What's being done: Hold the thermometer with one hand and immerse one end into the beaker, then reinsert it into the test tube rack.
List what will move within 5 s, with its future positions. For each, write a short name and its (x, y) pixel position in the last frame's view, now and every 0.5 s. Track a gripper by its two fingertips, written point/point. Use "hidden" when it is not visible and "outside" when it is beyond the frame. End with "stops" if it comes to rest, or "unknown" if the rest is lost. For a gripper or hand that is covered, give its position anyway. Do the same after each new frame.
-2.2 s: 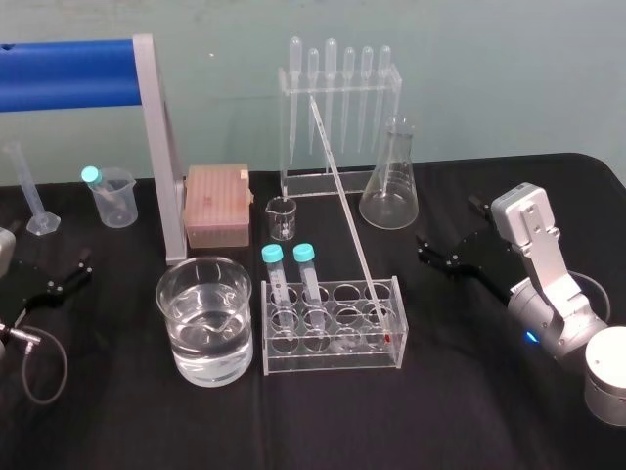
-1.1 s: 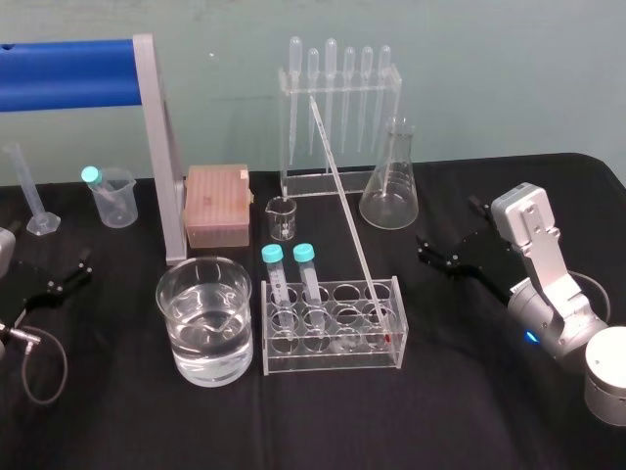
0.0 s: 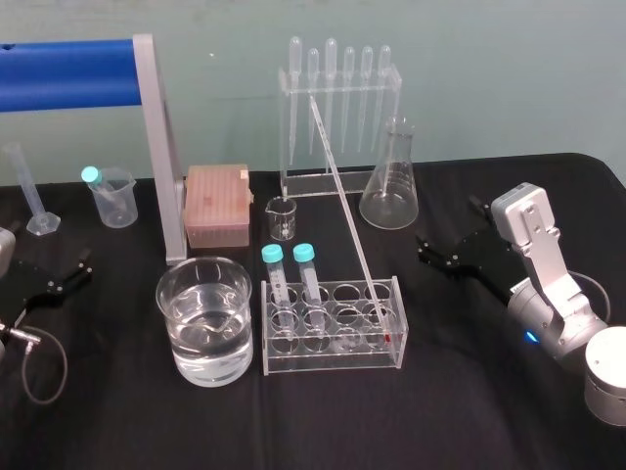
robot's right gripper: (418, 231)/(468, 201) (426, 196)/(480, 169) (407, 108)/(463, 85) (334, 122)/(386, 96) (311, 147)/(360, 128) (303, 166)/(351, 147) (299, 169)/(347, 150) (295, 169)/(342, 150) (292, 171)/(339, 152) (293, 170)/(339, 151) (302, 165)/(329, 154)

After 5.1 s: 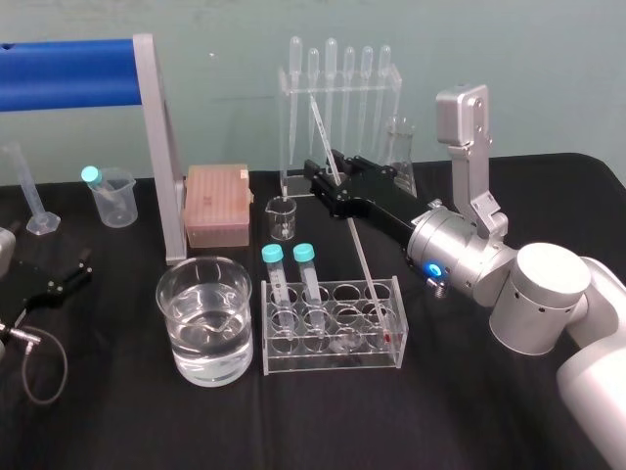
glass thermometer with red bulb: (350, 218) (350, 219) (351, 213) (354, 178) (337, 124) (286, 86) (244, 95) (210, 135) (181, 173) (178, 203) (177, 212)
robot's right gripper: (305, 164)/(327, 156) (317, 163)/(321, 161) (317, 163)/(321, 161) (324, 125)/(328, 123) (327, 43)/(331, 41) outside (186, 9)/(190, 6) (145, 71)/(148, 68) (140, 123)/(142, 120) (132, 152)/(135, 149) (133, 158)/(136, 155)

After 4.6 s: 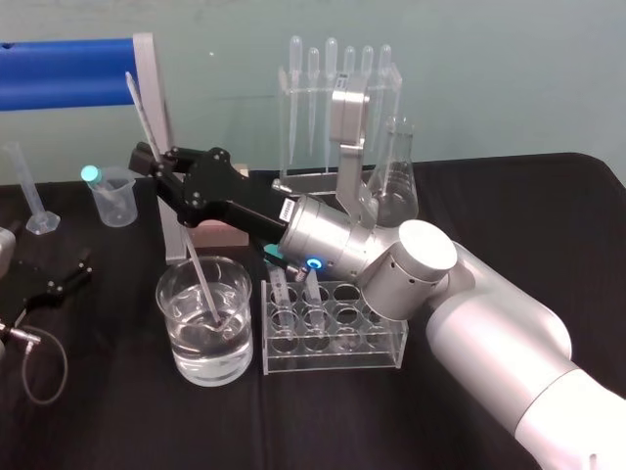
robot's right gripper: (132, 155)/(134, 151) (135, 157)/(137, 154) (141, 160)/(144, 156) stops

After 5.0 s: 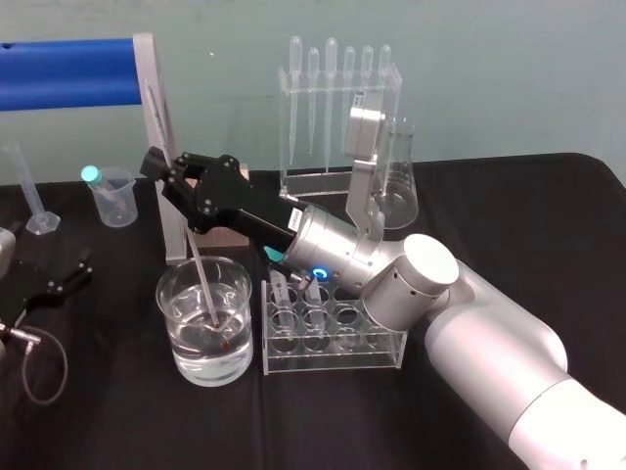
glass thermometer with red bulb: (186, 214) (186, 214) (186, 214) (186, 214) (186, 214) (186, 209) (184, 180) (182, 151) (258, 115) (353, 78) (382, 129)
robot's right gripper: (143, 159)/(146, 156) (143, 159)/(146, 156) (143, 159)/(146, 156) (143, 159)/(146, 156) (143, 159)/(146, 156) (143, 159)/(146, 156) (141, 157)/(143, 154) (140, 110)/(143, 106) (200, 24)/(203, 19) (326, 26)/(330, 22) (365, 75)/(368, 72)

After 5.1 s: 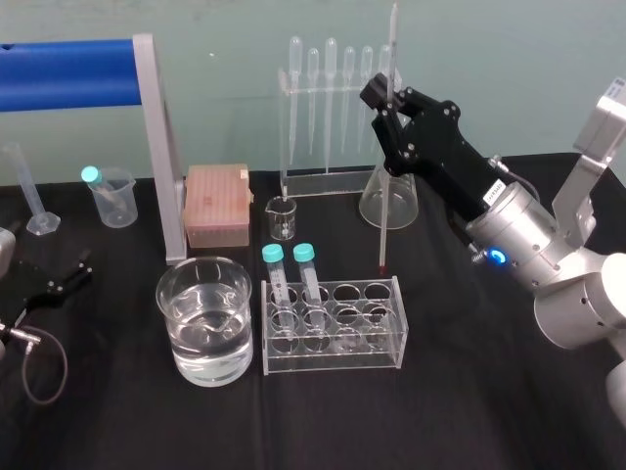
glass thermometer with red bulb: (388, 139) (384, 155) (375, 170) (369, 187) (368, 204) (368, 206) (368, 206) (369, 205) (356, 218) stops
robot's right gripper: (367, 83)/(371, 81) (363, 100)/(366, 97) (354, 117)/(358, 115) (347, 132)/(350, 130) (346, 147)/(349, 145) (347, 151)/(350, 149) (347, 151)/(350, 149) (335, 152)/(355, 140) (326, 159)/(363, 135) (325, 160)/(365, 135) (405, 121)/(461, 106)

